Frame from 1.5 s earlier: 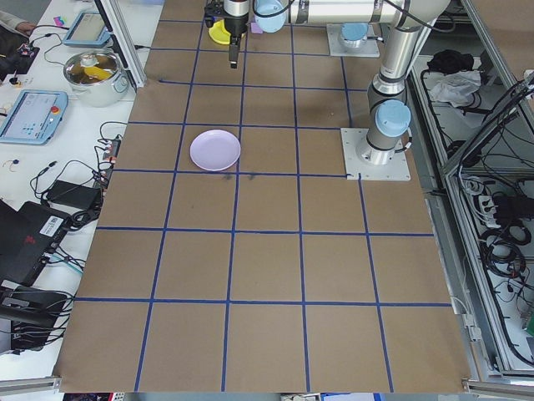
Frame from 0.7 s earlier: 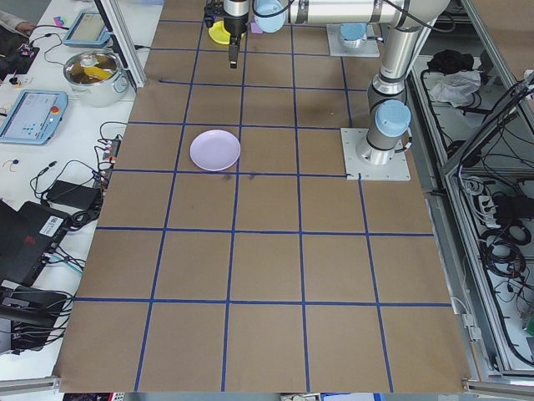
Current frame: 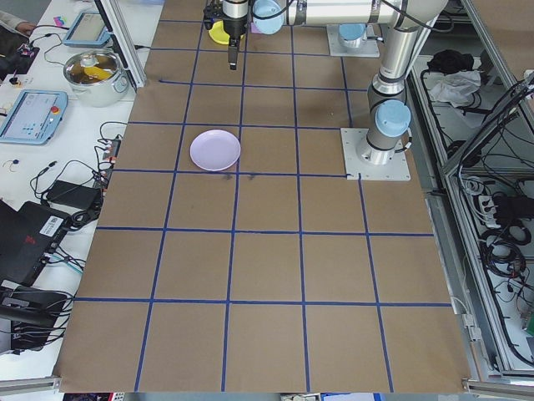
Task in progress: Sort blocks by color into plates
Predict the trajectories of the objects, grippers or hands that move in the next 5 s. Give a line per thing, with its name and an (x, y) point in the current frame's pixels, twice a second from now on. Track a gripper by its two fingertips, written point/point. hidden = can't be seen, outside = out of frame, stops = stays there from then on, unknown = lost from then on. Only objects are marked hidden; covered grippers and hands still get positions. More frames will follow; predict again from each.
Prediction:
purple block: (257, 25) (259, 29) (262, 37) (267, 55) (263, 71) (257, 85) (254, 96) stops
left gripper: (233, 70)/(233, 65) (232, 70)/(232, 65) (232, 69)/(232, 64) (231, 69)/(231, 64) (231, 69)/(231, 64) (231, 69)/(231, 64) (231, 70)/(231, 65) (231, 74)/(232, 69) (239, 82)/(239, 77) (245, 90)/(246, 83) (251, 96)/(251, 89)
right gripper: outside outside (264, 40)/(262, 33) (269, 58)/(267, 51) (268, 67)/(266, 60) (266, 73)/(264, 65) (264, 78)/(263, 69) outside outside outside outside

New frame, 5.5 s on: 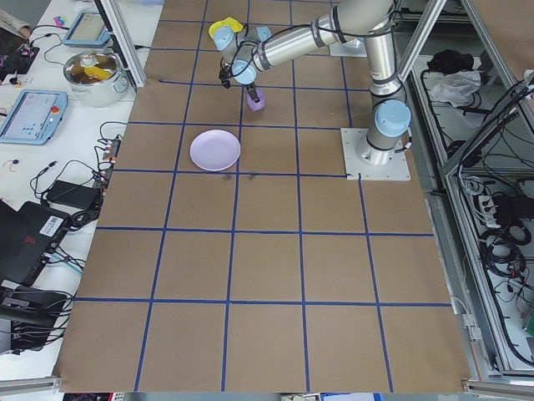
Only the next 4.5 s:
purple block: (256, 99) (256, 99) (255, 99) (247, 106) (231, 118) (215, 131) (209, 139) (207, 147) (205, 152) (205, 152)
left gripper: (257, 102)/(256, 94) (257, 103)/(256, 94) (258, 103)/(256, 95) (248, 110)/(248, 103) (230, 123)/(232, 118) (212, 136)/(217, 132) (207, 136)/(212, 135) (204, 133)/(211, 134) (210, 117)/(215, 118) (232, 75)/(232, 70)

